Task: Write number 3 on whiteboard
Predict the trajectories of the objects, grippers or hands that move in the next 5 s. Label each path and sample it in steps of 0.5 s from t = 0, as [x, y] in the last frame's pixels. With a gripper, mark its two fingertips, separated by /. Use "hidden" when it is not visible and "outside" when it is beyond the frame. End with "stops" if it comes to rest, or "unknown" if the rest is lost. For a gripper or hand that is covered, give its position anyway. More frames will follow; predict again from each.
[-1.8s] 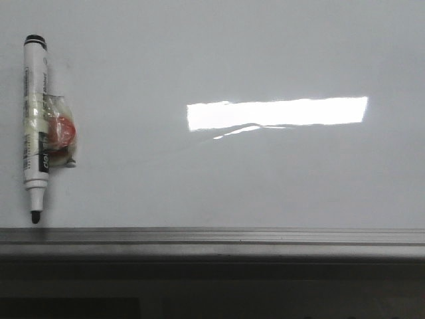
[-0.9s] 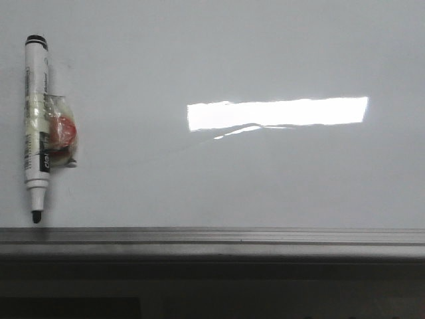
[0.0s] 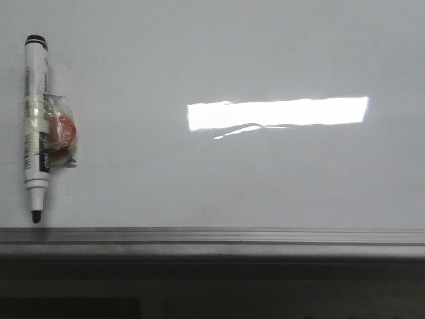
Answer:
white marker with taped red magnet: [44, 128] [44, 128] [44, 128] [44, 128] [44, 128] [44, 128] [44, 128] [61, 127] [80, 129] [120, 92] [128, 69]
left gripper: outside outside outside outside outside outside [69, 161]/[46, 148] [72, 155]/[50, 150] [86, 161]/[64, 152] [117, 132]/[94, 110] [121, 112]/[98, 80]
right gripper: outside outside outside outside outside outside outside outside outside [330, 23]/[357, 23] [233, 26]/[277, 25]

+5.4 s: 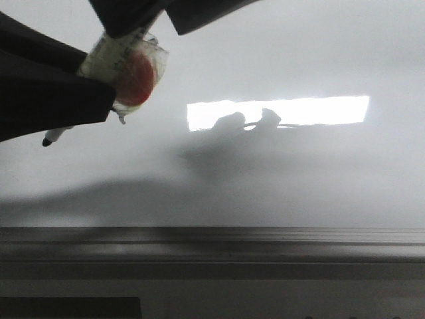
white marker with taped red magnet: [120, 61] [124, 64] [163, 24] [197, 0] [213, 16] [184, 59] [150, 69] [104, 51] [103, 54] [65, 78] [28, 102]
left gripper: [112, 104]/[87, 66] [114, 124]/[90, 61] outside outside outside outside outside [81, 113]/[52, 58] [91, 122]/[64, 85] [65, 132]/[38, 112] [39, 142]/[12, 139]
right gripper: [111, 30]/[177, 27] [126, 36]/[161, 37] outside outside outside [187, 28]/[214, 31] [147, 37]/[179, 39] [101, 9]/[137, 12] [100, 11]/[137, 15] outside outside

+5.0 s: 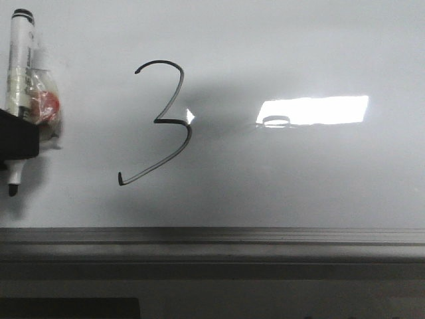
white marker with taped red magnet: [28, 102] [18, 108] [22, 103] [25, 100] [25, 100] [25, 100] [25, 100] [25, 100] [25, 100] [24, 100] [22, 101]
left gripper: [39, 142]/[12, 139] [27, 149]/[2, 144] [32, 143]/[4, 132] outside outside outside outside outside outside outside outside

